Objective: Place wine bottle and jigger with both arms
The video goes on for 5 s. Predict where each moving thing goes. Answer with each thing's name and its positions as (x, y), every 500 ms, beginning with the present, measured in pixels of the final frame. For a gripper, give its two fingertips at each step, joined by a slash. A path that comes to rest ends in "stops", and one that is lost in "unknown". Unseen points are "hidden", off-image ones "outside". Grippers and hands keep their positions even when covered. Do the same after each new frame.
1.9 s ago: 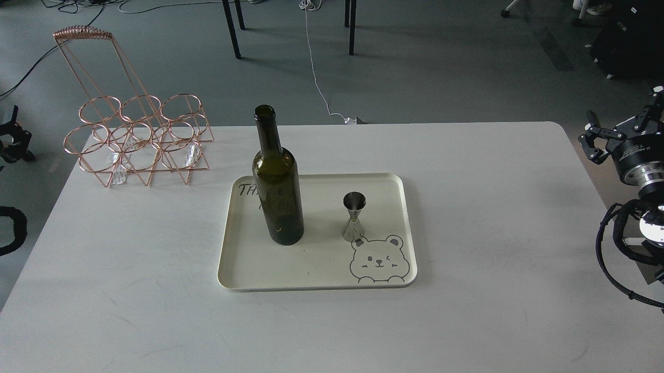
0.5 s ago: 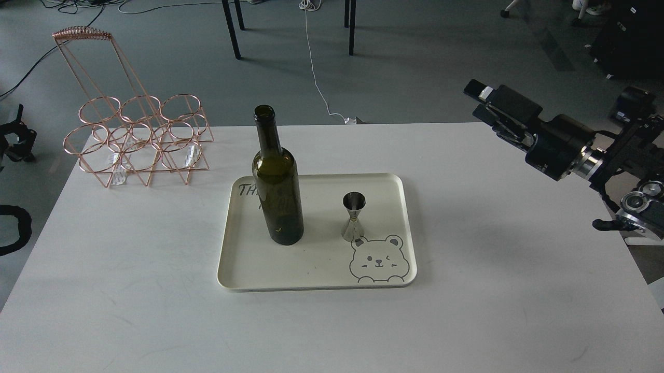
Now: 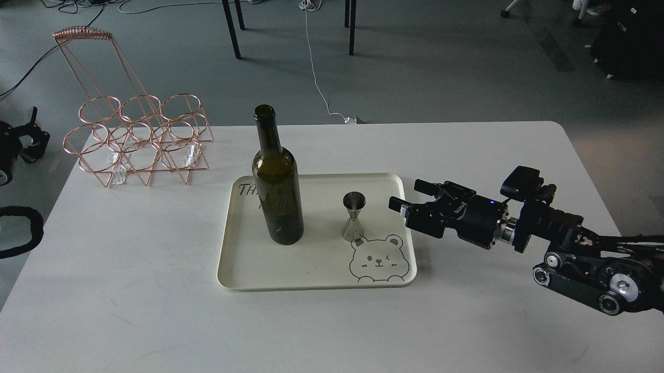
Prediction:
steel jigger: (354, 217) (354, 217) (354, 217) (352, 218) (351, 220) (362, 202) (454, 170) (497, 185) (501, 188) stops
robot's left gripper: outside/(17, 106) outside/(15, 106) outside/(8, 105) outside outside outside outside outside outside outside outside
robot's right gripper: (389, 202)/(412, 186) (353, 219)/(376, 194) (339, 218)/(356, 198) (331, 219)/(343, 204) (334, 215)/(336, 212) (346, 198)/(347, 197) (439, 141)/(440, 140) (498, 172)/(499, 172) (494, 176)/(500, 174) (493, 178)/(507, 175) (492, 193)/(513, 190)

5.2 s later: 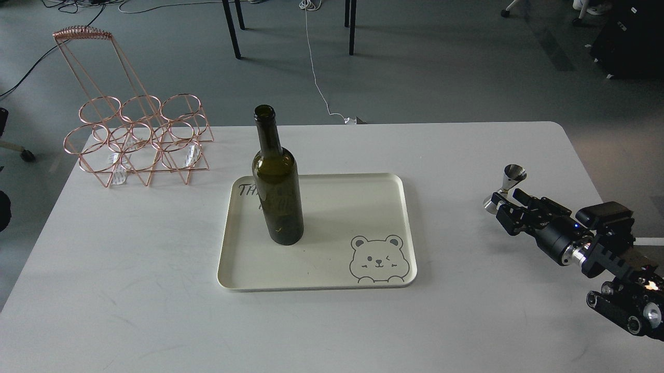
dark green wine bottle: (277, 181) (277, 181) (277, 181) (277, 181) (277, 181) (277, 181) (277, 181) (277, 181) (277, 180) (276, 175) (244, 104)
robot's left gripper: outside outside outside outside (93, 27)/(100, 66) (203, 120)/(173, 94) (259, 138)/(235, 106) (270, 131)/(251, 109) (271, 122)/(260, 109) (272, 117)/(267, 110) (235, 22)/(228, 15)
robot's right gripper: (493, 195)/(514, 191) (526, 185)/(550, 180) (555, 93)/(581, 94) outside outside outside outside outside/(663, 11) outside outside outside

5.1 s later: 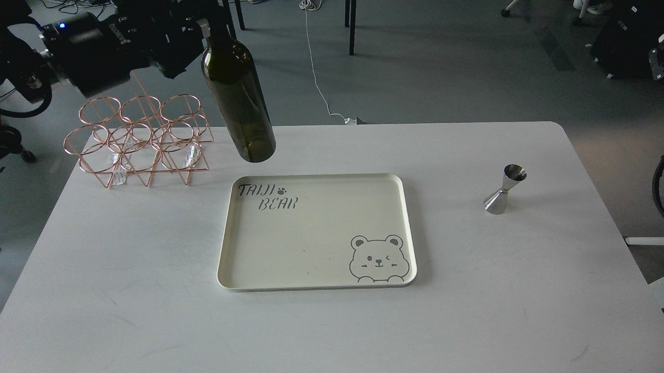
dark green wine bottle: (237, 88) (163, 66) (141, 73) (148, 72) (157, 83) (162, 94) (165, 107) (164, 116) stops
robot's left gripper: (211, 1)/outside outside outside outside (135, 4)/outside (148, 24)/(136, 20) (155, 39)/(126, 27) (153, 37)/(115, 23) outside outside outside

